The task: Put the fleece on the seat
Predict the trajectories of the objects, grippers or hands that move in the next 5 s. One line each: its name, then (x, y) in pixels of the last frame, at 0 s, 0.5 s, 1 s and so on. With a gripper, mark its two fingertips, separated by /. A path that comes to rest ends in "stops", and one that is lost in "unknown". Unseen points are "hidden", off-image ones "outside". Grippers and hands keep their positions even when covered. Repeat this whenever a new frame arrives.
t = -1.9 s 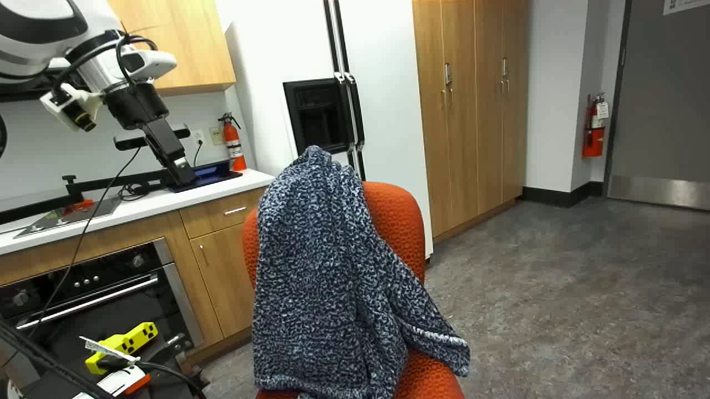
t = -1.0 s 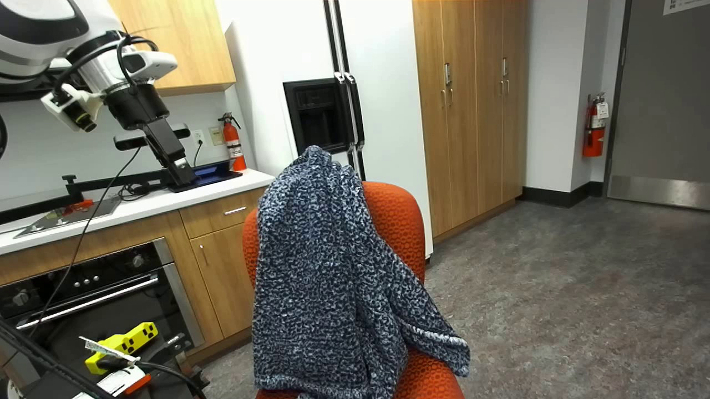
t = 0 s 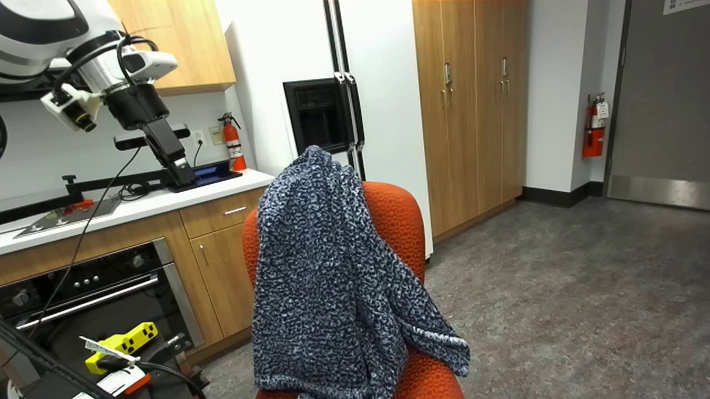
gripper: (191, 179)/(185, 182) (192, 179)/(185, 182) (203, 178)/(194, 184) (233, 160)/(218, 170) (275, 141)/(253, 150) (283, 142)/(261, 151) (283, 143)/(260, 151) (298, 135)/(274, 146) (326, 148)/(300, 159) (322, 159)/(300, 167) (316, 153)/(309, 156)

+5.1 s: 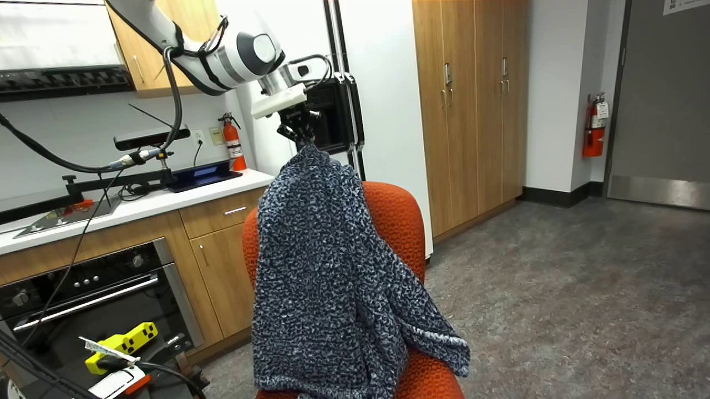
blue-gray speckled fleece: (335, 289) (332, 282) (329, 270) (326, 261) (321, 278) (320, 295) (334, 324) (339, 334) stops
gripper: (314, 150)/(312, 150) (310, 127)/(309, 127) (303, 91)/(302, 91) (298, 76)/(298, 76) (289, 109)/(288, 110) (295, 137)/(294, 137) (306, 155)/(298, 155) (308, 141)/(281, 145) (305, 115)/(273, 122) stops

